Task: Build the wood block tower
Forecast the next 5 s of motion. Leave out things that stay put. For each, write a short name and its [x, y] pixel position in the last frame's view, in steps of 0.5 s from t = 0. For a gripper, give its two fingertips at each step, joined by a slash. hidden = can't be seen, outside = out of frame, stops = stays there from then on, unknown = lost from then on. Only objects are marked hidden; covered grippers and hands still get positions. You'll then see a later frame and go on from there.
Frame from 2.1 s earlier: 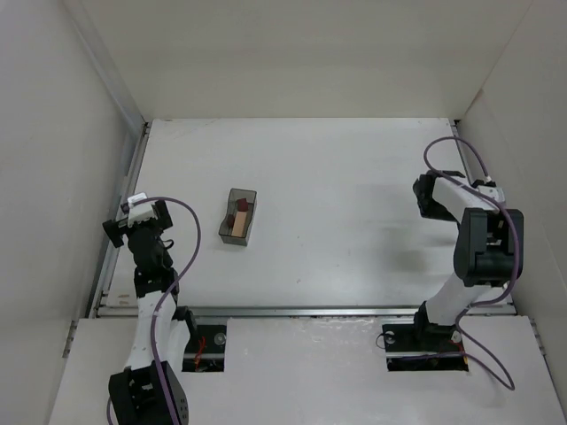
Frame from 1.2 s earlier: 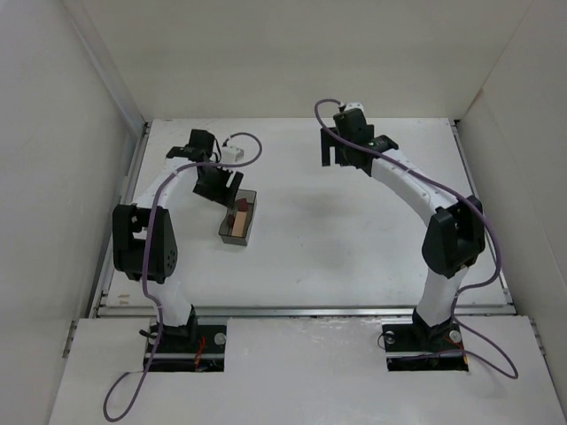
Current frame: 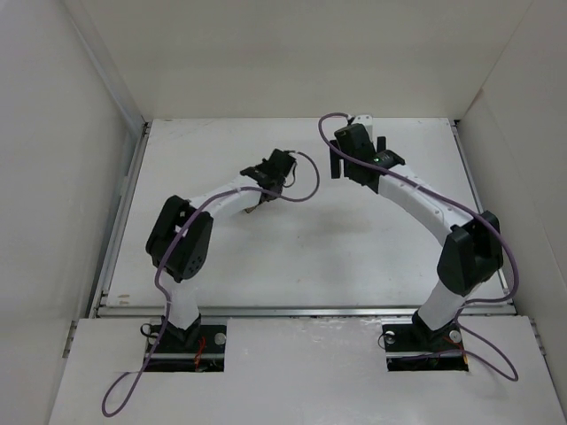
smoky clear plastic bin: [259, 193] [267, 191] [270, 202] [270, 202] [271, 198] [280, 197] [273, 194] [227, 181] [222, 190] stops
long light wood block: [254, 204] hidden [268, 205] [268, 205] [268, 202] [277, 204] [285, 212] [285, 211] [285, 211] [287, 211] [293, 211]
dark red square block: hidden hidden hidden hidden [277, 189] hidden [308, 228] [313, 231] stops
dark red triangular block: hidden hidden [259, 200] [259, 200] [258, 197] hidden [309, 197] [309, 197] hidden [309, 197] hidden
robot's left gripper: [243, 183]/[243, 184] [259, 197]/[263, 206] [260, 175]/[282, 196] [263, 187]/[279, 200] [263, 187]/[272, 193] [276, 183]/[283, 191] [271, 178]/[280, 186] [215, 191]/[223, 188] [215, 198]/[218, 197] [208, 183]/[221, 183] [210, 165]/[223, 169]
robot's right gripper: [343, 168]/[374, 166] [351, 170]/[383, 169] [351, 177]/[383, 174] [349, 179]/[381, 174] [349, 180]/[380, 175] [364, 183]/[395, 186] [351, 189]/[381, 193] [299, 193]/[327, 193] [280, 205]/[306, 206] [276, 211]/[298, 212] [285, 211]/[294, 209]

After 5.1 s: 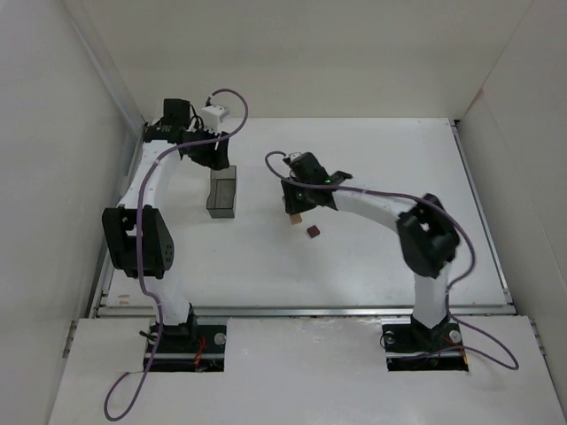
long light wood block: [294, 211] [290, 189] [289, 191] [290, 187] [289, 193] [286, 210] [286, 215] stops
robot's left gripper: [216, 159]/[228, 165] [267, 159]/[264, 182] [286, 174]/[280, 194] [287, 180]/[284, 190] [283, 183]/[283, 192] [285, 202]/[285, 211] [287, 209]/[287, 217] [287, 202]/[286, 229] [289, 192]/[289, 220] [290, 197]/[293, 224] [289, 201]/[295, 220]
robot's right gripper: [287, 209]/[296, 206] [287, 194]/[291, 185] [284, 195]/[286, 185] [285, 194]/[287, 184] [304, 199]/[319, 173] [340, 226]/[354, 197] [346, 238]/[357, 209] [346, 238]/[356, 209] [342, 233]/[352, 204] [341, 231]/[353, 202] [343, 229]/[355, 200]

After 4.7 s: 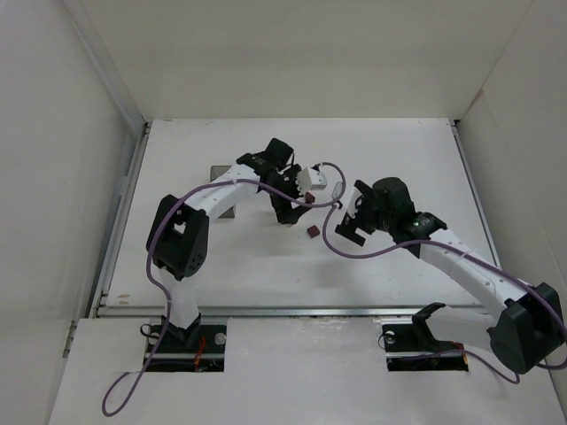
dark red square block: [313, 231] [313, 231] [313, 231] [313, 231] [313, 231] [313, 231] hidden hidden hidden hidden [315, 197]
robot's left gripper: [290, 198]/[296, 223] [290, 203]/[294, 216] [292, 210]/[292, 218] [292, 207]/[290, 228] [286, 191]/[286, 215] [243, 163]/[259, 184] [218, 158]/[241, 174] [217, 157]/[240, 172] [217, 159]/[240, 174] [220, 160]/[241, 176] [246, 141]/[257, 172]
robot's right gripper: [342, 230]/[354, 201] [343, 229]/[356, 200] [344, 228]/[357, 199] [344, 228]/[357, 199] [339, 218]/[358, 193] [314, 208]/[333, 190] [303, 232]/[319, 217] [308, 234]/[320, 224] [310, 235]/[319, 227] [314, 227]/[317, 223] [314, 181]/[316, 177]

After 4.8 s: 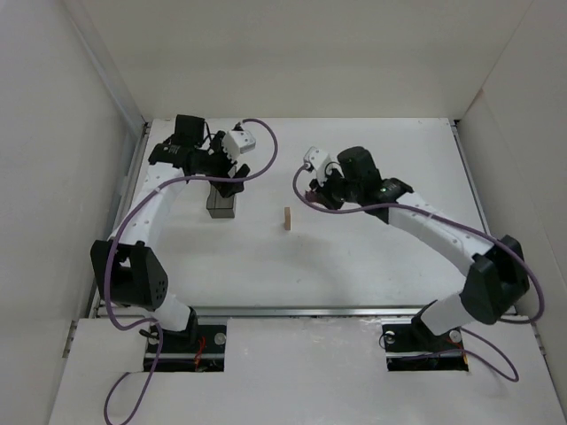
dark red square block: [315, 197] hidden hidden [317, 173] hidden hidden [283, 195] [291, 181] [290, 179] hidden hidden
robot's left gripper: [230, 166]/[244, 188] [291, 144]/[297, 175] [313, 154]/[321, 176] [316, 170]/[320, 181] [317, 174]/[319, 179] [298, 185]/[300, 192] [280, 194]/[280, 203] [286, 183]/[288, 193] [288, 175]/[290, 185] stops
robot's right gripper: [314, 199]/[316, 195] [317, 174]/[320, 169] [320, 173]/[322, 168] [319, 175]/[321, 170] [317, 176]/[320, 171] [315, 198]/[333, 168] [322, 218]/[343, 191] [322, 170]/[351, 159] [293, 182]/[315, 175] [285, 180]/[305, 175] [283, 179]/[302, 174]

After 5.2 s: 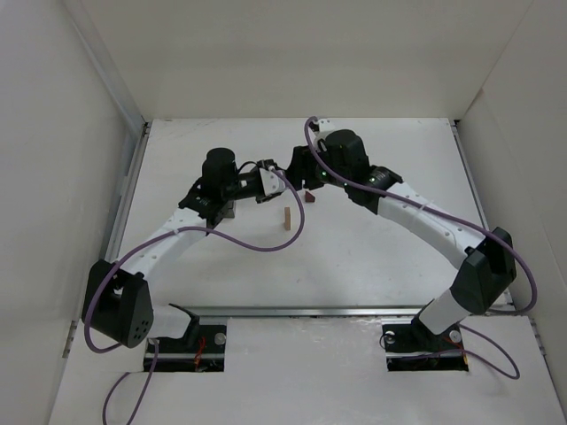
robot's left gripper: [291, 174]/[293, 184] [289, 172]/[291, 182] [283, 160]/[294, 194] [234, 169]/[261, 194] [218, 181]/[249, 196] stops
robot's right gripper: [281, 178]/[296, 174] [285, 177]/[293, 175] [287, 173]/[296, 172] [289, 193]/[298, 192] [281, 206]/[290, 205] [284, 210]/[293, 209] stops

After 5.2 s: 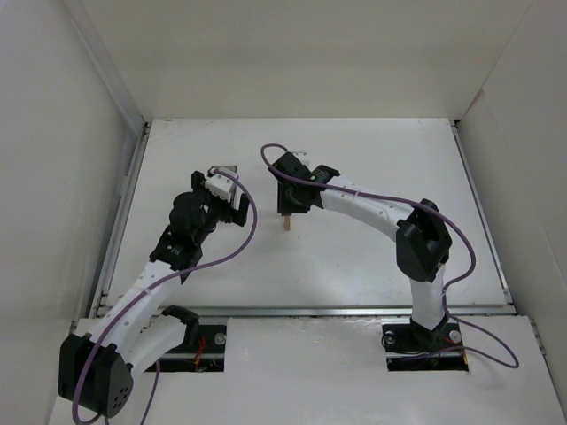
dark red triangular block: hidden hidden hidden hidden [309, 197] [309, 197] [309, 197] [309, 198] [306, 197] [304, 162] [304, 126]
robot's left gripper: [218, 182]/[249, 198] [219, 185]/[250, 200] [219, 185]/[250, 200] [219, 184]/[250, 200] [216, 184]/[248, 199] [211, 185]/[242, 198] [209, 185]/[241, 198] [210, 186]/[241, 199] [211, 186]/[242, 199] [219, 175]/[249, 193] [258, 115]/[282, 135]
robot's right gripper: [283, 209]/[292, 210] [284, 209]/[294, 210] [283, 210]/[295, 210] [280, 210]/[298, 210] [304, 151]/[329, 153] [303, 198]/[319, 187] [304, 206]/[316, 197] [304, 204]/[314, 196] [306, 200]/[309, 198] [309, 172]/[312, 171] [298, 130]/[301, 128]

